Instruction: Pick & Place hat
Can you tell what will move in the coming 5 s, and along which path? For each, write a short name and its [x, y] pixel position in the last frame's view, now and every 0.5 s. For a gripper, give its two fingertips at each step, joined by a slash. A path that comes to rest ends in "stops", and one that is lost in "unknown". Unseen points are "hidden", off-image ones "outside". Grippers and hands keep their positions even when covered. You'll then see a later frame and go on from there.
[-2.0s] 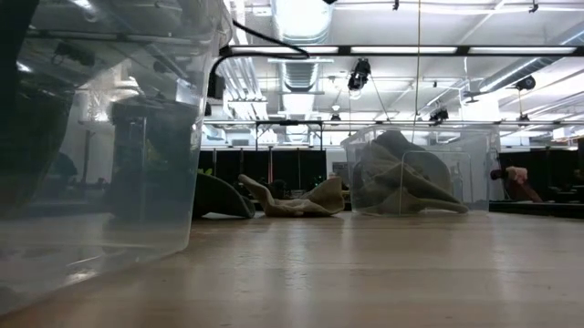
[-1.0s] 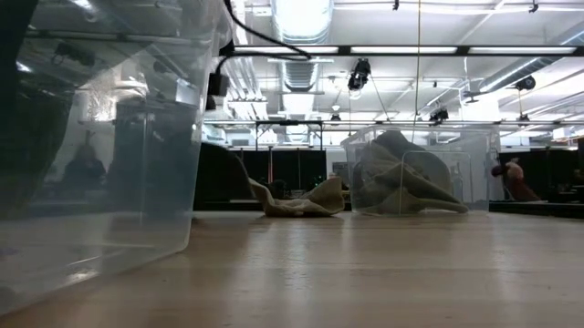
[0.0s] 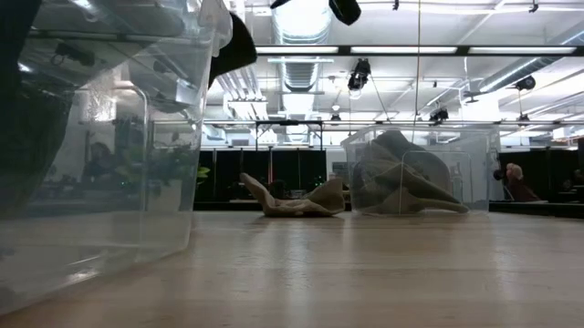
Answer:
dark green cap: [205, 49] [209, 39] [213, 31] [216, 30] [217, 35] [216, 47] [208, 20] hidden hidden hidden hidden
left gripper: [171, 45]/[176, 43] [175, 36]/[180, 34] [179, 31]/[184, 29] [182, 30]/[187, 28] [182, 33]/[188, 31] [170, 46]/[191, 34] outside outside outside outside outside
right gripper: [266, 0]/[271, 7] [261, 14]/[274, 33] [256, 24]/[270, 48] [252, 31]/[260, 53] [248, 43]/[248, 55] [247, 54]/[248, 59] [233, 36]/[233, 42] outside outside outside outside

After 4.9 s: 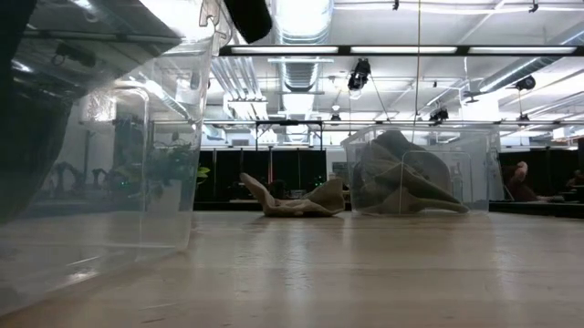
left gripper: outside outside outside outside outside [237, 86]/[244, 80] [240, 127]/[247, 122] [248, 139]/[263, 128] [252, 155]/[271, 144] [253, 157]/[274, 150] [246, 160]/[270, 155]

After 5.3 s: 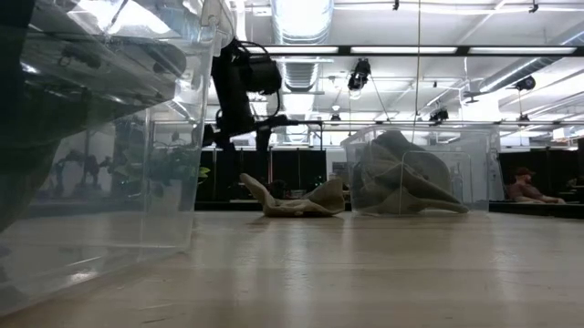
tan cap: [295, 200] [295, 200] [295, 200] [295, 200] [294, 184] [292, 167] [281, 130] [261, 88] [252, 64] [255, 50] [261, 33]
left gripper: [235, 165]/[262, 161] [235, 172]/[267, 168] [237, 181]/[266, 176] [242, 185]/[261, 181] [242, 162]/[258, 159] [243, 139]/[256, 136] [243, 105]/[256, 102] [233, 73]/[243, 69] [222, 53]/[229, 50] [218, 42]/[225, 38] [219, 28]/[226, 24]

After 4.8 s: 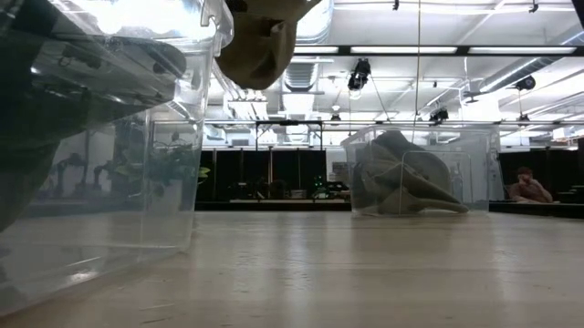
tan cap: [260, 36] [264, 27] [261, 24] [256, 20] [294, 61] [332, 55] [354, 41] [373, 67] [389, 102] [391, 136] [398, 143]
left gripper: [219, 32]/[226, 28] [219, 23]/[226, 19] [217, 22]/[225, 18] [206, 26]/[219, 11] outside outside outside outside outside outside outside
right gripper: outside outside outside outside [332, 9]/[339, 17] outside outside outside [436, 57]/[441, 67] [428, 98]/[434, 108] [432, 104]/[452, 113]

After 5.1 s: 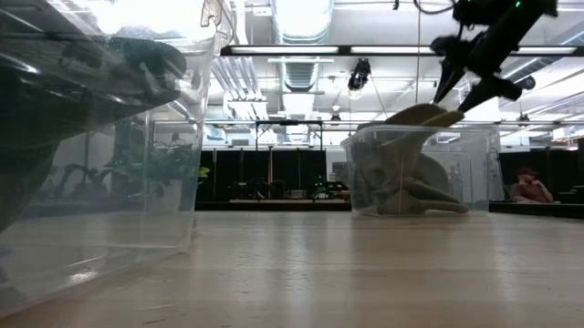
tan cap: [400, 143] [412, 151] stops
left gripper: outside outside outside [216, 20]/[222, 17] [176, 35]/[183, 33] [133, 56]/[140, 52] [119, 69]/[126, 66] [117, 74]/[124, 70] [115, 81]/[122, 77] [115, 91]/[122, 87] [115, 95]/[122, 91]
right gripper: [433, 103]/[457, 112] [417, 40]/[430, 62] [383, 1]/[385, 6] [392, 4]/[393, 6] [421, 14]/[421, 18] [451, 23]/[451, 27] [462, 42]/[462, 46] [457, 49]/[457, 54] [457, 71]/[457, 76] [460, 93]/[461, 98] [462, 102]/[463, 107]

